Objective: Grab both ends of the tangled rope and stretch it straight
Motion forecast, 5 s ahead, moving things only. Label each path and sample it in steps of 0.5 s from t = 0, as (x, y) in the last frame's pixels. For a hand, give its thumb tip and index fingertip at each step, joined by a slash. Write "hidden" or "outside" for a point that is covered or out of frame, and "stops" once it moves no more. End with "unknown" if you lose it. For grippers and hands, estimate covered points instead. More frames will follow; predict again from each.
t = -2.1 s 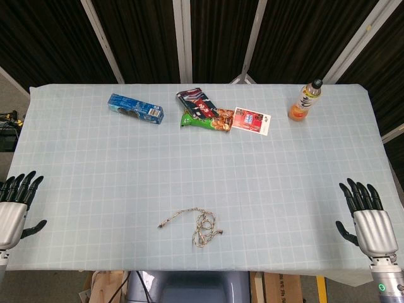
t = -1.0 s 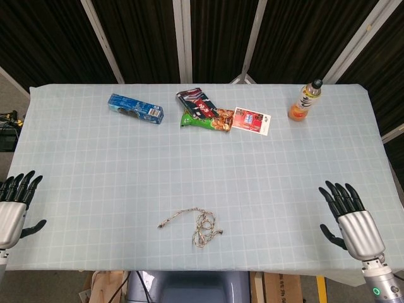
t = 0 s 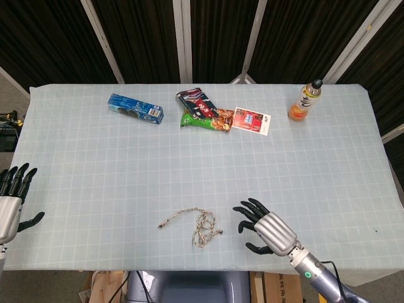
left robot hand: (44, 213)/(37, 169) (47, 213)/(40, 169) (48, 213)/(42, 169) (49, 213)/(43, 169) (47, 213)/(42, 169) (47, 213)/(41, 169) (47, 213)/(41, 169) (47, 213)/(41, 169) (48, 214)/(42, 170) (56, 215)/(52, 173) (85, 211)/(88, 182)
right robot hand: (247, 244)/(240, 232) (235, 240)/(230, 230) (227, 237)/(223, 227) (225, 237)/(221, 228) (222, 237)/(218, 228) (219, 239)/(217, 230) (219, 239)/(217, 233) (220, 237)/(219, 234) (225, 231)/(225, 228) (232, 224)/(232, 221) (237, 218)/(237, 216)

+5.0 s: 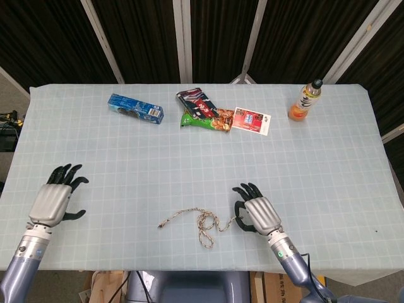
left robot hand: (85, 211)/(88, 182) (131, 217)/(137, 186) (150, 223)/(153, 192) (159, 226)/(162, 201) (162, 226)/(164, 212) (164, 226)/(165, 217) (166, 227)/(167, 218) (166, 227)/(168, 220) (165, 225)/(166, 222) (164, 224)/(166, 221) (157, 217)/(159, 214)
right robot hand: (237, 218)/(237, 216) (241, 216)/(241, 213) (244, 214)/(244, 212) (245, 212)/(245, 210) (247, 211)/(247, 209) (247, 211)/(247, 208) (247, 210)/(247, 208) (248, 210)/(248, 208) (248, 210)/(248, 208) (248, 210)/(248, 208) (254, 208)/(254, 206)

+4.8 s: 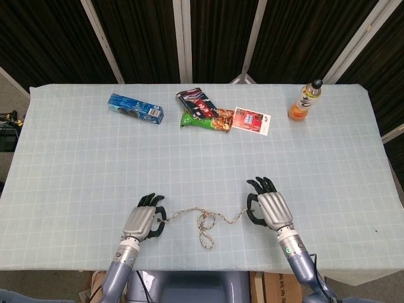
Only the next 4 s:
speckled beige rope: (205, 220) (205, 216) (200, 195) (196, 190) (195, 192) (196, 190) (195, 192) (198, 197) (204, 200)
left robot hand: (163, 222)/(165, 220) (149, 208)/(151, 206) (118, 191)/(120, 188) (88, 180)/(90, 177) (75, 184)/(77, 181) (71, 190)/(73, 187) (68, 195)/(70, 192) (68, 199)/(70, 195) (69, 206)/(69, 191)
right robot hand: (249, 211)/(249, 208) (261, 204)/(261, 201) (284, 196)/(285, 194) (301, 193)/(302, 190) (315, 190)/(317, 188) (322, 189)/(323, 186) (323, 191)/(324, 188) (323, 193)/(324, 190) (325, 196)/(327, 176)

